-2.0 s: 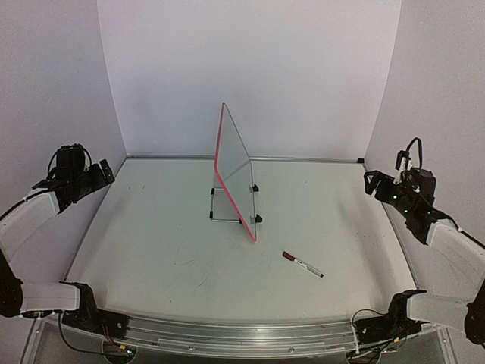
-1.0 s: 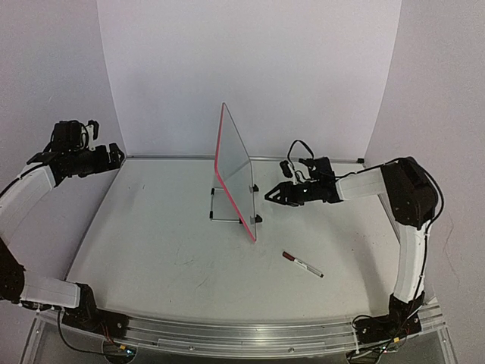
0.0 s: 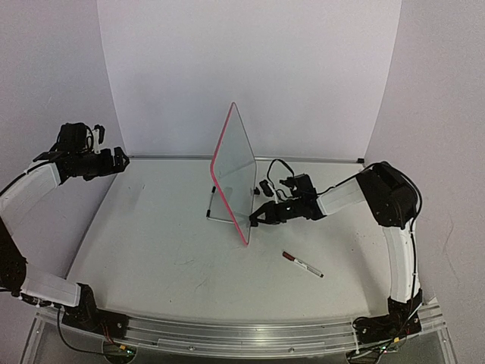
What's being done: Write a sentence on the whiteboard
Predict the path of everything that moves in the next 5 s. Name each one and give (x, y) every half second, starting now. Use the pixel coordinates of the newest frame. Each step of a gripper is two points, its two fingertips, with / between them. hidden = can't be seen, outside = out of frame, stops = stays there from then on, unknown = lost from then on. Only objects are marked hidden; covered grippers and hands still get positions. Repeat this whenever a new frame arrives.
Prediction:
red-framed whiteboard: (233, 172) (225, 180) (224, 180) (224, 180) (232, 182) (240, 185) (248, 188) stops
left gripper: (129, 162)/(127, 159) (129, 162)/(127, 159) (129, 162)/(127, 159) (129, 162)/(127, 159) (130, 162)/(128, 159) (132, 162)/(129, 159) (133, 162)/(131, 159) (134, 161)/(132, 159) (140, 167)/(138, 163) (157, 194)/(155, 191) (161, 215)/(159, 212)
right gripper: (250, 220)/(251, 216) (230, 238)/(231, 234) (224, 244)/(227, 238) (225, 240)/(229, 235) (219, 251)/(223, 243) (212, 262)/(217, 252) (206, 273)/(211, 261) (243, 266)/(244, 254) (284, 255)/(290, 245) (300, 265)/(305, 257) (294, 264)/(298, 261)

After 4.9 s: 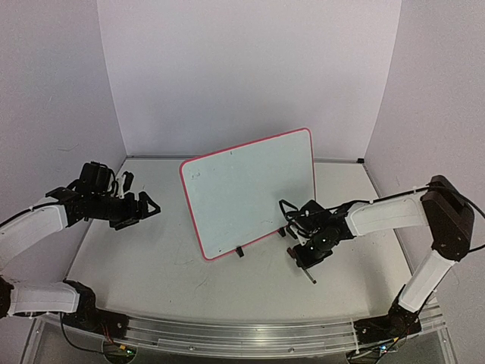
white marker pen: (303, 268) (279, 270) (238, 265) (234, 274) (234, 274) (234, 255) (233, 238) (230, 229) (227, 220) (232, 222) (234, 221)
red marker cap: (292, 253) (263, 254) (219, 249) (214, 258) (214, 258) (214, 243) (210, 228) (204, 219) (199, 211) (205, 211) (208, 211)
left gripper: (160, 212)/(158, 209) (171, 237)/(169, 233) (203, 257)/(202, 253) (209, 253)/(211, 246) (211, 254)/(213, 249) (210, 240)/(210, 236) (205, 226)/(205, 222) (199, 217)/(199, 212) (193, 210)/(192, 204) (201, 209)/(200, 204) (203, 209)/(203, 204)
right gripper: (297, 264)/(301, 260) (273, 267)/(276, 263) (231, 263)/(234, 258) (227, 271)/(229, 266) (225, 270)/(228, 266) (227, 257)/(229, 253) (226, 244)/(229, 239) (222, 235)/(225, 229) (219, 232)/(222, 225) (219, 232)/(222, 225) (220, 228)/(223, 221)

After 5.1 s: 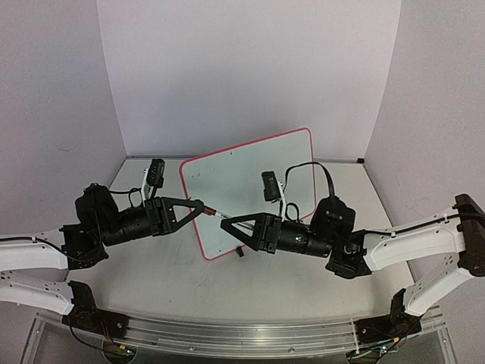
white marker pen: (234, 221) (234, 223) (232, 224) (239, 223) (273, 221) (280, 222) (282, 225) (284, 227) (280, 226) (260, 208) (242, 191)
red marker cap: (208, 210) (207, 214) (206, 214) (202, 208) (185, 176) (179, 201) (176, 234) (172, 267) (176, 273) stops
left gripper: (203, 209)/(202, 203) (202, 213)/(201, 208) (201, 212)/(201, 206) (198, 205)/(197, 200) (181, 175)/(180, 170) (177, 199)/(178, 194) (175, 231)/(179, 227) (174, 264)/(180, 260) (174, 240)/(181, 236) (179, 206)/(181, 201) (184, 188)/(185, 183)
right gripper: (221, 226)/(223, 220) (224, 221)/(225, 216) (221, 224)/(222, 219) (229, 223)/(231, 219) (268, 222)/(270, 218) (275, 224)/(276, 220) (277, 227)/(278, 223) (278, 229)/(280, 225) (274, 228)/(276, 224) (255, 210)/(256, 207) (236, 193)/(238, 189)

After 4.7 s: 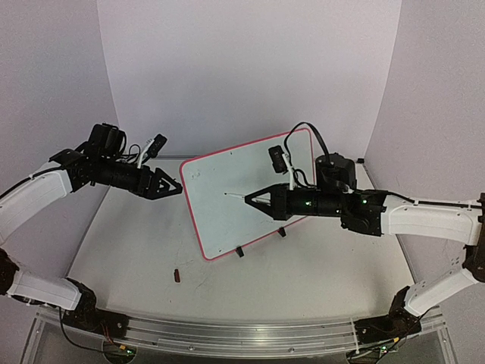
white marker pen: (249, 198) (237, 187) (236, 185) (230, 182) (215, 181) (208, 181) (203, 184) (204, 190) (205, 191) (205, 189) (202, 182)
left gripper: (180, 193)/(182, 187) (187, 185)/(187, 180) (185, 186)/(184, 181) (182, 187)/(181, 183) stops
right gripper: (244, 200)/(246, 196) (231, 188)/(233, 184) (231, 187)/(232, 183) (224, 184)/(226, 180) (209, 183)/(211, 179) (202, 183)/(204, 179) (198, 186)/(200, 182) (199, 192)/(201, 188) (201, 193)/(202, 189) (201, 191)/(202, 187) (197, 183)/(199, 179)

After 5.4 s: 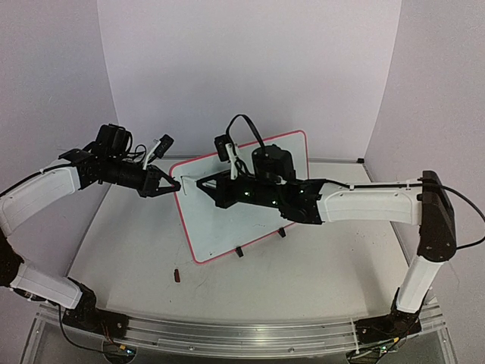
white marker pen: (202, 183) (206, 186) (210, 191) (206, 198) (205, 200) (216, 193) (216, 190) (215, 189) (214, 188) (216, 191) (219, 195)
right gripper: (196, 184)/(198, 180) (202, 188)/(203, 185) (206, 193)/(207, 189) (202, 200)/(203, 196) (200, 201)/(202, 197) (212, 195)/(213, 191) (212, 192)/(213, 188) (211, 191)/(213, 187) (210, 189)/(212, 185) (212, 193)/(214, 189) (215, 197)/(216, 194)

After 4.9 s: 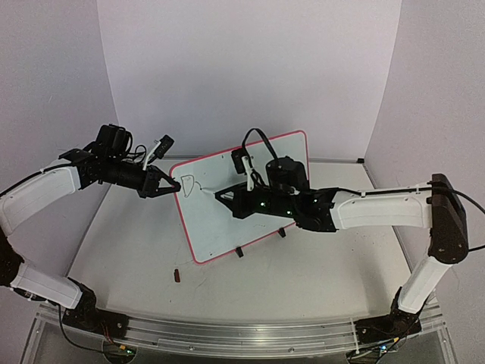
white marker pen: (218, 195) (219, 194) (218, 191) (218, 188) (224, 189) (225, 188) (225, 189) (227, 187) (227, 184) (225, 185) (224, 189)
right gripper: (214, 196)/(216, 193) (215, 196)/(216, 192) (214, 193)/(215, 189) (214, 190)/(216, 186) (221, 190)/(222, 187) (222, 190)/(223, 186) (221, 190)/(222, 187) (223, 189)/(224, 185) (223, 186)/(225, 182) (221, 187)/(223, 183) (220, 190)/(221, 187)

